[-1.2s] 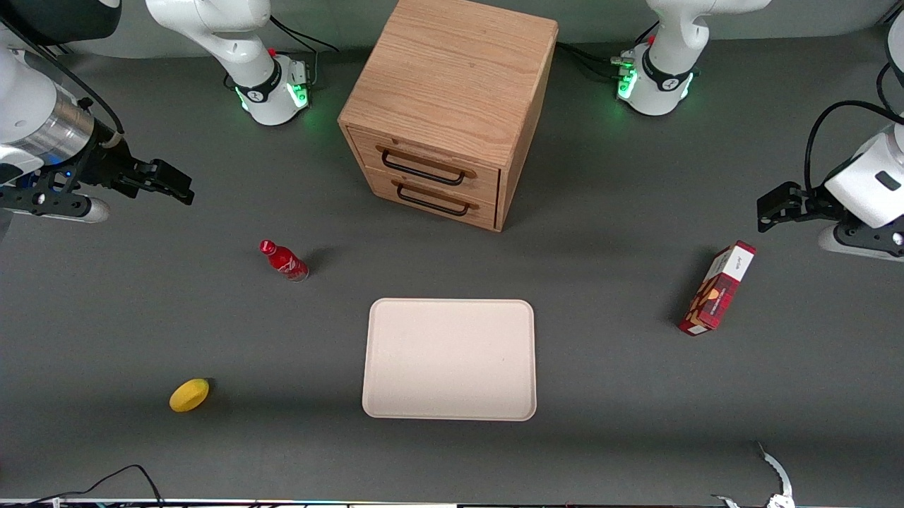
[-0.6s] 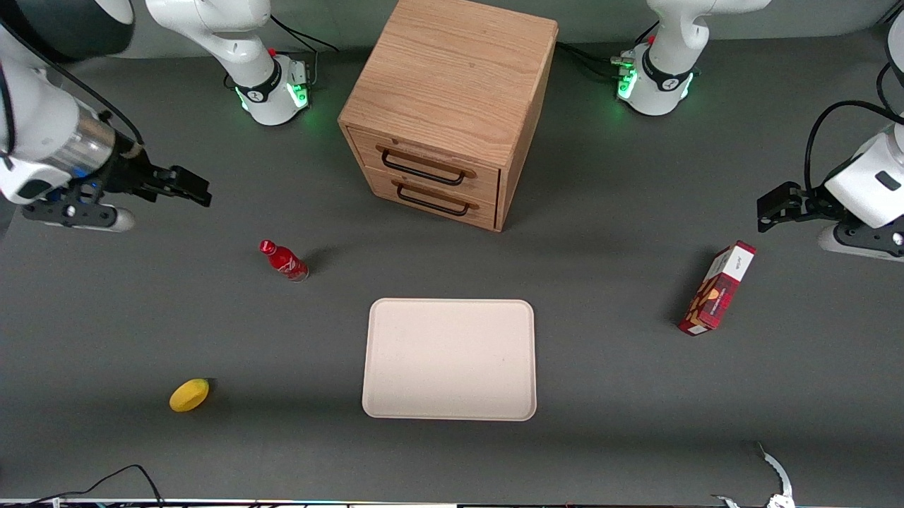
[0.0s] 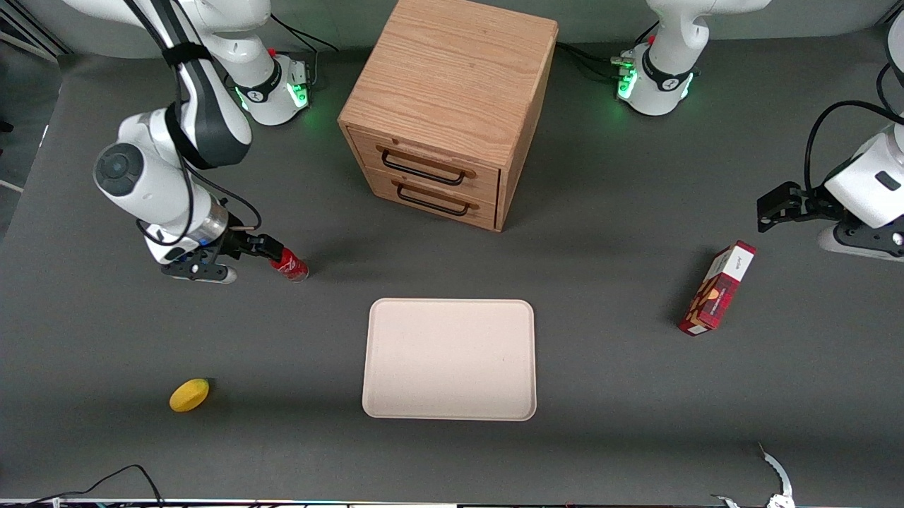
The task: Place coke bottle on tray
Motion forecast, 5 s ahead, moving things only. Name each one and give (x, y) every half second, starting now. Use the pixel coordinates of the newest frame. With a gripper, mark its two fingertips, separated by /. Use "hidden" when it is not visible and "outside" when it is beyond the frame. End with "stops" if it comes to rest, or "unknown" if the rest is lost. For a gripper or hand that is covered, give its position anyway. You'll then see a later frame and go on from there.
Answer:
red coke bottle: (285, 261) (285, 261) (287, 262) (289, 262) (278, 257) (278, 271) (324, 325) (372, 374) stops
gripper: (240, 256)/(279, 259) (254, 259)/(288, 262) (265, 254)/(285, 256) (270, 251)/(283, 252) (252, 243)/(266, 244) (208, 235)/(225, 236) (322, 336)/(337, 341) (353, 364)/(365, 371) (343, 361)/(374, 377) (294, 324)/(340, 340) (134, 210)/(194, 217)

